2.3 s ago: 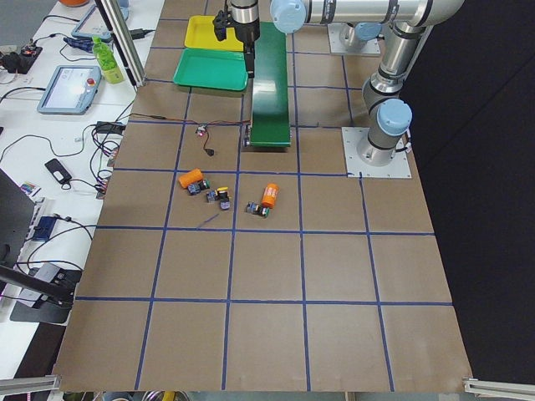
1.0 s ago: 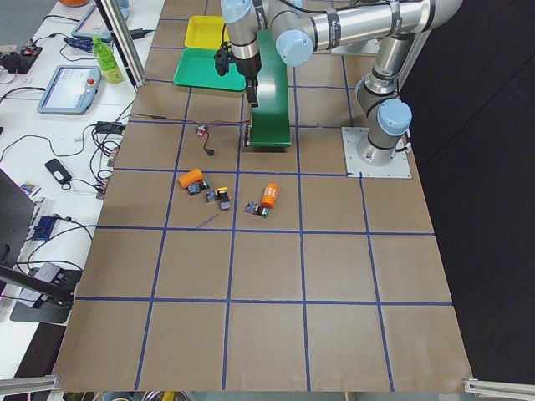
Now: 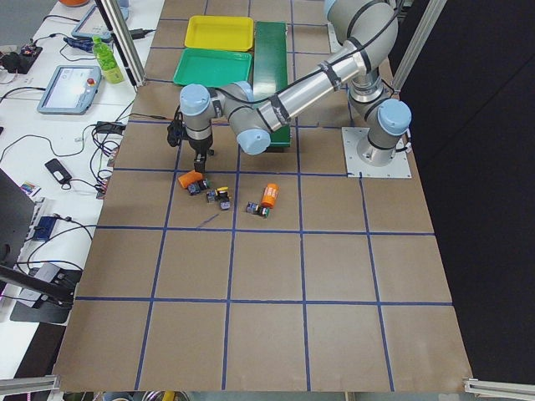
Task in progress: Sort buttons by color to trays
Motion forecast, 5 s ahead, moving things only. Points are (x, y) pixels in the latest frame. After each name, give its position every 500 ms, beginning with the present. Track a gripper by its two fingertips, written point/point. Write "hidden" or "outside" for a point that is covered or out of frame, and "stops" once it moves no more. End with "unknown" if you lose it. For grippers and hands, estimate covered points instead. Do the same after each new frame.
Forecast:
plain orange cylinder: (191, 177) (190, 176) (188, 175) (188, 175) (197, 169) (222, 147) (246, 128) (254, 125) (262, 122) (266, 119) (267, 116)
robot's left gripper: (204, 171)/(208, 150) (194, 183)/(194, 162) (192, 182)/(190, 163) (189, 186)/(188, 168) (192, 178)/(191, 168) (221, 149)/(218, 139) (262, 132)/(256, 124) (278, 126)/(270, 120) (271, 127)/(263, 122) (274, 125)/(259, 115) (266, 135)/(254, 121)

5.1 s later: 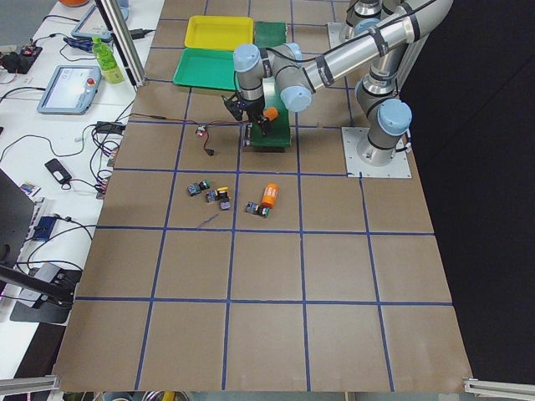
plain orange cylinder: (267, 115) (267, 113) (267, 110) (267, 107) hidden hidden hidden hidden hidden (267, 90) (267, 88)
green push button: (198, 187) (198, 187) (198, 187) (198, 187) (209, 170) (221, 150) (233, 131) (246, 125) (258, 122) (267, 119) (267, 117)
robot's left gripper: (263, 139)/(252, 125) (220, 164)/(216, 146) (188, 188)/(188, 169) (191, 198)/(192, 178) (199, 200)/(198, 187) (201, 177)/(200, 168) (230, 137)/(230, 129) (262, 116)/(262, 109) (267, 124)/(267, 116) (262, 126)/(262, 113) (258, 138)/(257, 121)
robot's right gripper: outside outside outside outside outside outside outside outside outside (274, 13)/(274, 1) (278, 19)/(275, 8)

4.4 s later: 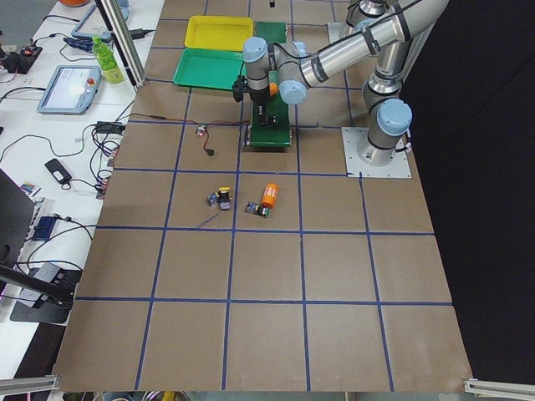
plain orange cylinder: (267, 91) (267, 89) (267, 86) (267, 84) (267, 81) (267, 78) (267, 76) (267, 73) (267, 71) (267, 68) hidden
green push button: (267, 120) (267, 117) (267, 114) (267, 111) (267, 108) (267, 105) (267, 102) hidden hidden hidden hidden
orange cylinder with white print: (270, 195) (270, 195) (270, 195) (270, 195) (270, 195) (270, 195) (270, 195) (269, 183) (268, 167) (267, 151) (268, 136)
robot's left gripper: (264, 126)/(264, 116) (258, 130)/(258, 114) (260, 169)/(262, 150) (271, 204)/(273, 183) (271, 208)/(274, 186) (273, 205)/(276, 183) (272, 203)/(275, 182) (268, 202)/(271, 180) (262, 201)/(265, 181) (265, 170)/(265, 150) (270, 128)/(268, 110)
robot's right gripper: (273, 8)/outside (277, 18)/(275, 7) (278, 23)/(271, 12) (275, 25)/(272, 13) (273, 26)/(272, 15) (271, 28)/(270, 17) (267, 31)/(267, 20) (267, 31)/(266, 20) (267, 31)/(266, 20) (265, 31)/(264, 20) (260, 30)/(260, 18)

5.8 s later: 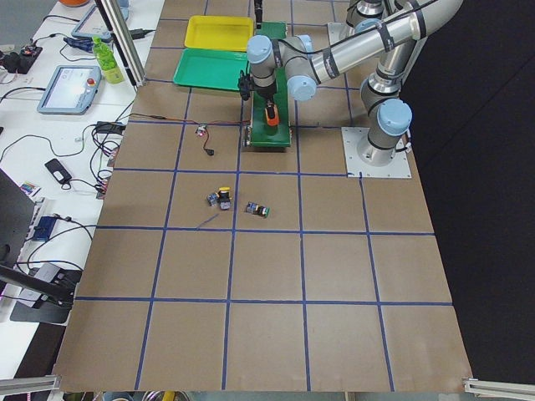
plain orange cylinder: hidden hidden (267, 59) (267, 56) (267, 54) (267, 52) hidden hidden hidden hidden (268, 40)
green push button: hidden hidden hidden (267, 80) (267, 78) (267, 75) hidden hidden hidden hidden (267, 63)
orange cylinder with white print: (272, 115) (272, 112) (272, 109) (272, 106) (272, 103) (272, 100) (272, 98) (272, 95) (272, 94) hidden hidden
green push button: (257, 210) (257, 210) (257, 210) (257, 210) (257, 210) (256, 207) (258, 171) (260, 133) (262, 109) hidden hidden
robot's left gripper: (273, 118)/(269, 101) (261, 129)/(259, 111) (249, 176)/(250, 155) (248, 213)/(253, 191) (252, 222)/(257, 201) (253, 212)/(255, 204) (248, 170)/(250, 163) (256, 124)/(257, 117) (264, 116)/(264, 108) (260, 119)/(261, 103) (240, 128)/(241, 110)

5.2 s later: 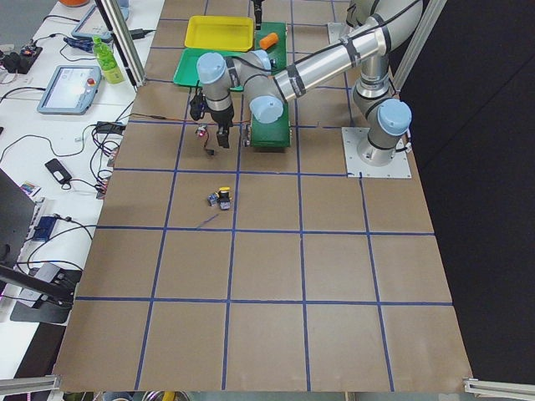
plain orange cylinder: (268, 40) (268, 38) (268, 36) (268, 35) (268, 33) (268, 31) (268, 28) (268, 26) (268, 24) stops
green push button: (267, 63) (267, 61) (267, 59) (267, 57) (267, 56) (257, 56) (240, 57) (222, 58) (221, 68) stops
orange cylinder with white print: hidden hidden (272, 80) (272, 78) (272, 75) (272, 73) (272, 70) (272, 68) (272, 66) (272, 64) (272, 61)
green push button: hidden hidden (267, 102) (267, 99) (267, 96) (267, 93) (267, 90) (267, 87) hidden hidden hidden
yellow push button: (224, 198) (224, 198) (224, 198) (224, 198) (224, 198) (227, 191) (232, 177) (237, 163) (259, 124) (265, 115) (267, 111)
robot's left gripper: (228, 147)/(231, 127) (214, 184)/(222, 163) (216, 194)/(231, 175) (222, 196)/(240, 181) (218, 197)/(238, 185) (220, 197)/(238, 187) (224, 191)/(233, 185) (234, 156)/(242, 149) (256, 120)/(262, 113) (262, 109)/(269, 104) (262, 109)/(274, 101)
robot's right gripper: (259, 31)/(258, 20) (263, 36)/(262, 24) (270, 48)/(270, 36) (272, 61)/(272, 49) (270, 64)/(270, 53) (263, 57)/(263, 52) (238, 56)/(238, 51) (222, 64)/(222, 59) (224, 53)/(225, 42) (237, 26)/(237, 15) (263, 22)/(262, 11)

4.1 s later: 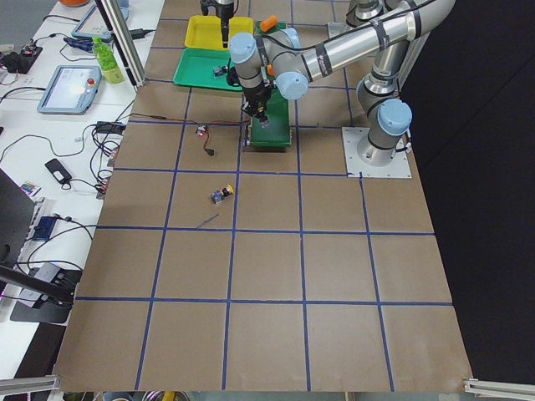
orange cylinder with white print: (272, 66) (272, 64) (272, 61) (272, 58) (272, 56) (272, 53) (272, 51) (272, 50) (272, 48) (272, 46) (272, 43)
yellow push button: (262, 118) (265, 114) (266, 111) (266, 107) (266, 104) (266, 101) (266, 98) (266, 96) (266, 94) (266, 92) hidden
yellow push button: (222, 194) (222, 194) (222, 194) (222, 194) (222, 194) (222, 194) (222, 194) (222, 193) (224, 192) (225, 190) (237, 165)
robot's left gripper: (258, 117)/(265, 110) (263, 109)/(270, 104) (260, 109)/(274, 100) (242, 130)/(255, 115) (219, 168)/(231, 150) (209, 192)/(224, 175) (210, 198)/(226, 181) (214, 198)/(230, 182) (219, 198)/(235, 182) (224, 197)/(235, 182) (238, 177)/(244, 159)
robot's right gripper: (226, 49)/(227, 37) (241, 23)/(240, 12) (265, 24)/(264, 14) (268, 30)/(266, 19) (271, 39)/(269, 27) (270, 49)/(267, 37) (271, 50)/(268, 39) (272, 57)/(270, 46) (271, 61)/(269, 50) (271, 63)/(269, 51) (270, 65)/(268, 54)

